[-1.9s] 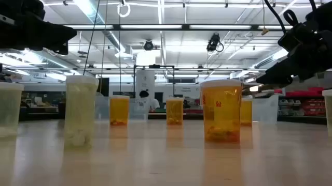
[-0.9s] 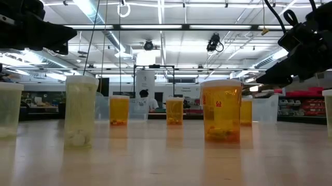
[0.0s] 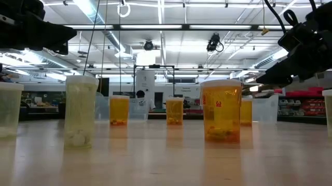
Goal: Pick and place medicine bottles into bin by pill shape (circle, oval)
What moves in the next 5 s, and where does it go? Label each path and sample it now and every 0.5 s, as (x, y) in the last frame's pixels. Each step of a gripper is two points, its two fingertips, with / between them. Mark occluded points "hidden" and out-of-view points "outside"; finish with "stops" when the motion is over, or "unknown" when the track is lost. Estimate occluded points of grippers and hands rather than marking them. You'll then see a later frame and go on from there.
robot's right gripper: (265, 75)/(256, 83) (265, 75)/(256, 83) (265, 75)/(256, 83) (262, 67)/(254, 77) (265, 74)/(259, 86) (254, 71)/(252, 81) (223, 62)/(227, 69) (221, 71)/(227, 78) (223, 80)/(231, 86) (227, 87)/(235, 91) (215, 88)/(223, 89)

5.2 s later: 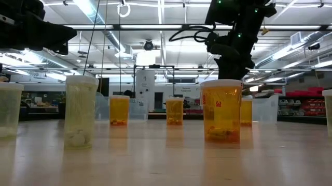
orange pill bottle with white cap: (244, 112) (244, 112) (244, 112) (244, 112) (244, 112) (245, 112) (239, 105) (236, 94) (231, 74) (234, 74) (237, 77)
robot's right gripper: (220, 90)/(228, 90) (224, 93)/(233, 93) (227, 101)/(235, 100) (229, 103)/(237, 102) (240, 112)/(247, 110) (241, 112)/(247, 111) (236, 106)/(242, 107) (233, 93)/(239, 94) (228, 74)/(234, 75) (232, 74)/(238, 75) (235, 76)/(242, 77)

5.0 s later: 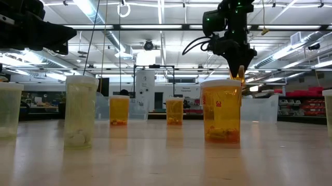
orange pill bottle with white cap: (237, 77) (240, 79) (239, 83) (238, 94) (238, 103) (243, 109) (243, 110) (244, 110) stops
robot's right gripper: (235, 76)/(242, 77) (237, 78)/(244, 78) (236, 82)/(244, 83) (235, 95)/(243, 95) (234, 103)/(242, 103) (239, 108)/(248, 107) (239, 108)/(249, 108) (239, 108)/(249, 107) (239, 106)/(250, 106) (240, 101)/(251, 101) (243, 101)/(253, 100)

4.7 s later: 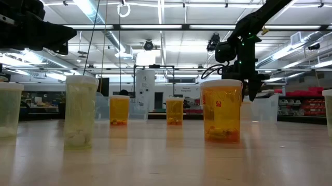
robot's right gripper: (241, 101)/(252, 101) (244, 101)/(255, 100) (236, 92)/(247, 92) (227, 88)/(235, 88) (210, 83)/(218, 84) (195, 64)/(202, 68) (180, 38)/(187, 46) (171, 50)/(177, 56) (156, 57)/(163, 64) (153, 51)/(159, 59) (154, 51)/(160, 59)

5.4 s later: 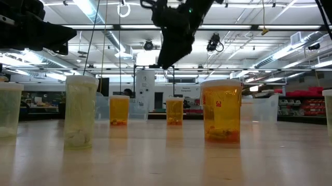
orange pill bottle with white cap: (175, 111) (175, 111) (175, 111) (175, 111) (176, 106) (180, 94) (183, 81) (190, 69) (202, 56) (216, 63) (222, 65)
robot's right gripper: (160, 66)/(165, 70) (167, 84)/(172, 85) (166, 87)/(171, 90) (167, 102)/(172, 103) (172, 105)/(176, 105) (177, 100)/(180, 101) (180, 81)/(183, 83) (184, 58)/(188, 63) (199, 50)/(204, 54) (213, 58)/(218, 60) (217, 61)/(223, 63)

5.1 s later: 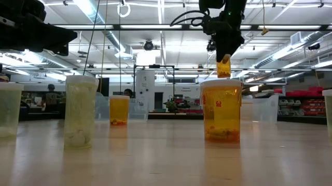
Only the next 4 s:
orange pill bottle with white cap: (223, 66) (232, 71) (238, 86) (246, 95) (252, 98) (256, 100) (258, 104) (260, 106) (262, 109)
robot's right gripper: (219, 62)/(225, 63) (228, 67)/(234, 67) (233, 83)/(239, 82) (244, 94)/(250, 92) (247, 97)/(253, 95) (253, 95)/(260, 95) (251, 102)/(258, 102) (254, 104)/(261, 103) (256, 104)/(264, 103)

